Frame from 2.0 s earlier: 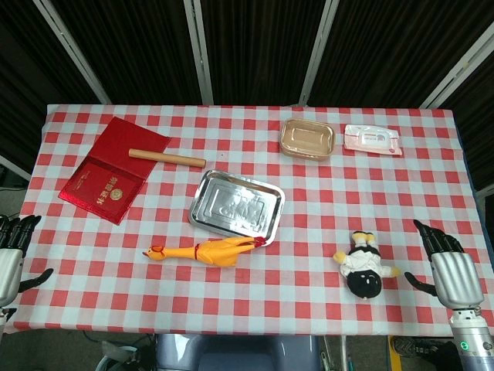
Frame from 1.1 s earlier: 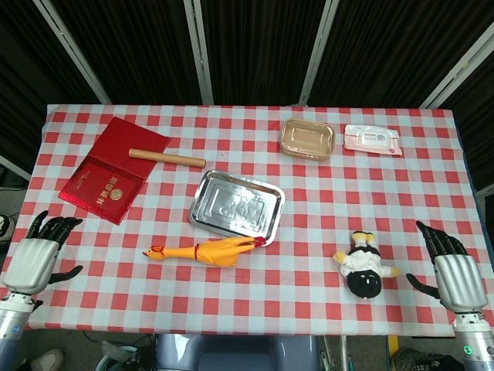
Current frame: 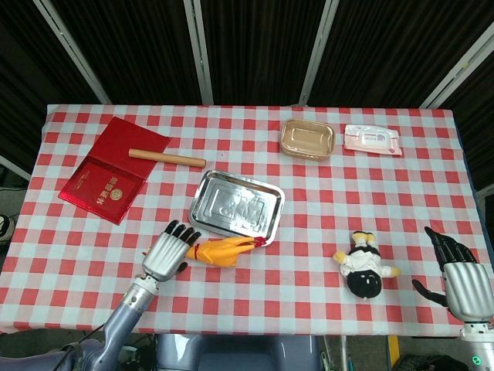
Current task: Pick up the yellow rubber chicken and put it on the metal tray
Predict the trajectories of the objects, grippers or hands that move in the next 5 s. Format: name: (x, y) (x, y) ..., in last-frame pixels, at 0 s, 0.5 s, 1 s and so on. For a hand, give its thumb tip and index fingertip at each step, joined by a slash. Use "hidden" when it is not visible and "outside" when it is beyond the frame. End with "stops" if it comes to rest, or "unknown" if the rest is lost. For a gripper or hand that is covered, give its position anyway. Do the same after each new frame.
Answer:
yellow rubber chicken: (209, 252) (209, 252) (214, 251) (228, 244) (246, 228) (275, 232) (294, 239) stops
left robot hand: (186, 264)/(200, 234) (195, 260)/(207, 236) (202, 254)/(209, 241) (216, 244)/(223, 231) (232, 231)/(241, 214) (262, 234)/(271, 217) (283, 239)/(293, 224) (286, 242)/(296, 227) stops
right robot hand: (413, 281)/(425, 227) (420, 284)/(434, 230) (418, 284)/(432, 230) (387, 285)/(396, 228) (343, 286)/(339, 224) (320, 275)/(314, 213) (314, 265)/(310, 206) (317, 263)/(316, 206) (319, 262)/(316, 217) (319, 260)/(317, 227) (320, 257)/(319, 229)

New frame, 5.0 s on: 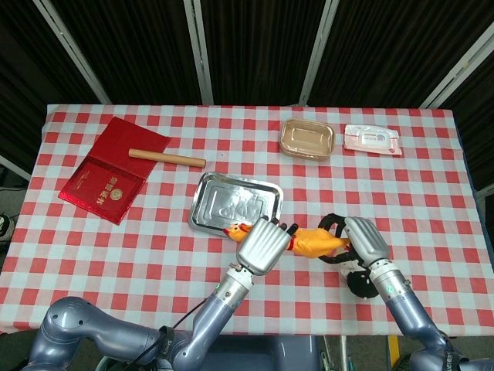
right robot hand: (320, 257)/(319, 229) (321, 257)/(320, 230) (324, 264)/(320, 223) (326, 262)/(320, 229) (326, 257)/(321, 229) (326, 257)/(321, 228) (326, 268)/(321, 213) (327, 266)/(324, 210) (324, 257)/(322, 222) (324, 254)/(321, 225) (328, 262)/(325, 214)

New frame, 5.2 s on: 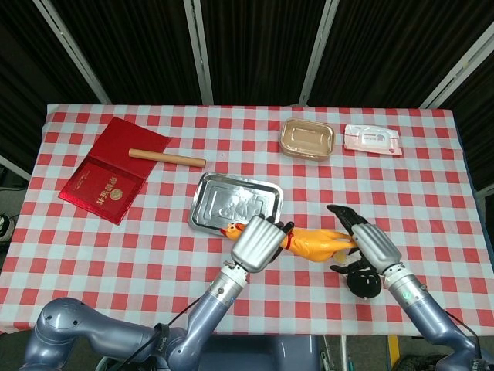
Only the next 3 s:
yellow rubber chicken: (294, 241) (290, 240) (262, 221) (239, 199) (248, 202) stops
left robot hand: (282, 246)/(292, 227) (276, 243)/(286, 225) (248, 227)/(255, 209) (228, 207)/(232, 190) (235, 211)/(241, 189) (234, 222)/(242, 174) (175, 223)/(178, 169)
right robot hand: (331, 267)/(327, 206) (347, 265)/(343, 206) (366, 247)/(378, 194) (368, 247)/(383, 192) (368, 247)/(382, 192) (368, 247)/(385, 191) (390, 244)/(402, 186)

